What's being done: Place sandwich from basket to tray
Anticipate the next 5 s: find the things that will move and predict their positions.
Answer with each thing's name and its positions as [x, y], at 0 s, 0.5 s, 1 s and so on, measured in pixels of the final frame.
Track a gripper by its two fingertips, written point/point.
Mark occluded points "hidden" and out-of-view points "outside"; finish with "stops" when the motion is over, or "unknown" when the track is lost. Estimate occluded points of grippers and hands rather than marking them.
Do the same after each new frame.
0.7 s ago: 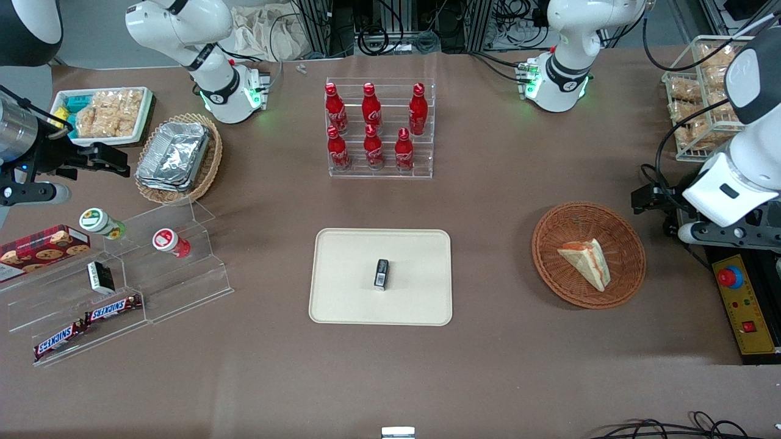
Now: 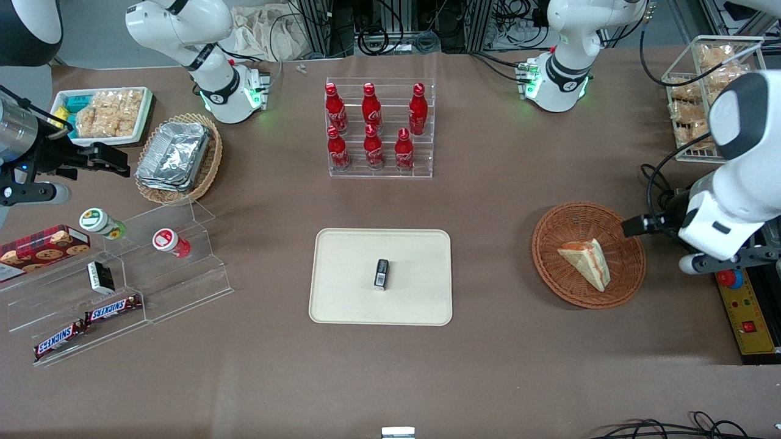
triangular sandwich: [588, 262] [588, 262] [588, 262] [588, 262] [593, 263] [603, 261] [561, 255] [477, 276] [438, 285] [423, 282] hidden
gripper: [627, 242]/[671, 234] [599, 264]/[628, 243] [587, 271]/[611, 248] [584, 266]/[606, 245] [589, 263]/[597, 255] [613, 261]/[618, 256] [568, 248]/[574, 244] [466, 267]/[473, 267] [438, 283]/[444, 283] [427, 276]/[433, 276] [417, 279]/[443, 280]

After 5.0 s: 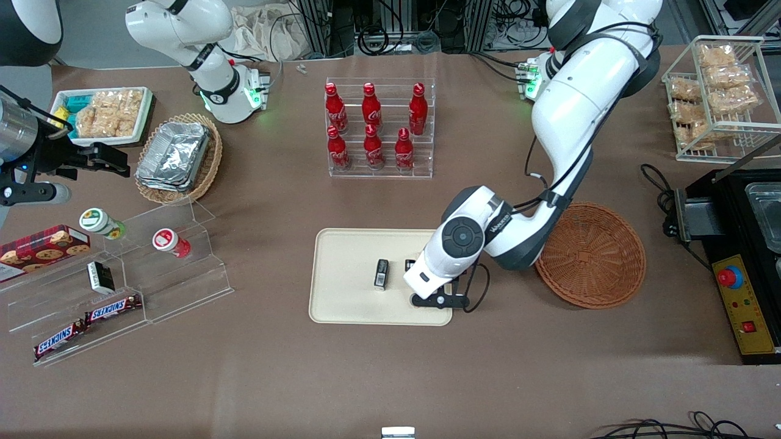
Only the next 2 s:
gripper: [417, 278]/[441, 279] [454, 283]/[492, 277] [527, 282]/[567, 273] [560, 251]/[601, 245] [596, 237]/[638, 230]

